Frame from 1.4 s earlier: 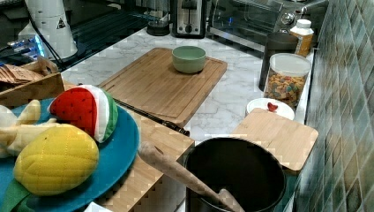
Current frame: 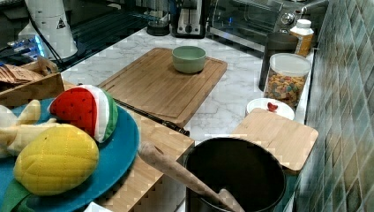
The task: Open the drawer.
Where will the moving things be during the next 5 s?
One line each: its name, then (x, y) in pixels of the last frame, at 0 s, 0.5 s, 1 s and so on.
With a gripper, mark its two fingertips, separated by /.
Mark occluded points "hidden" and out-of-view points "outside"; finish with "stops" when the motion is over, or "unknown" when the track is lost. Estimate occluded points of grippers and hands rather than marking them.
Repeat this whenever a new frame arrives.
wooden drawer with black handle: (99, 143) (99, 143) (99, 143) (99, 143) (99, 143) (99, 143) (99, 143) (100, 143) (101, 142) (112, 133) (126, 122)
black robot gripper: outside outside (155, 64)/(189, 59) (137, 78)/(171, 73) (118, 93)/(154, 86) (115, 103)/(150, 99) (120, 112)/(154, 112) (125, 118)/(158, 122) (127, 116)/(162, 121) (138, 108)/(171, 114) (152, 97)/(182, 102)

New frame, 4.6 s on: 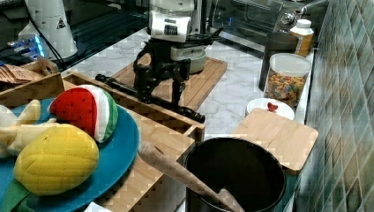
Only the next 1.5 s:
wooden drawer with black handle: (115, 130) (129, 120) (142, 109) (153, 101)
black robot gripper: (142, 106)/(174, 111) (155, 95)/(184, 100) (168, 84)/(195, 89) (178, 76)/(203, 80)

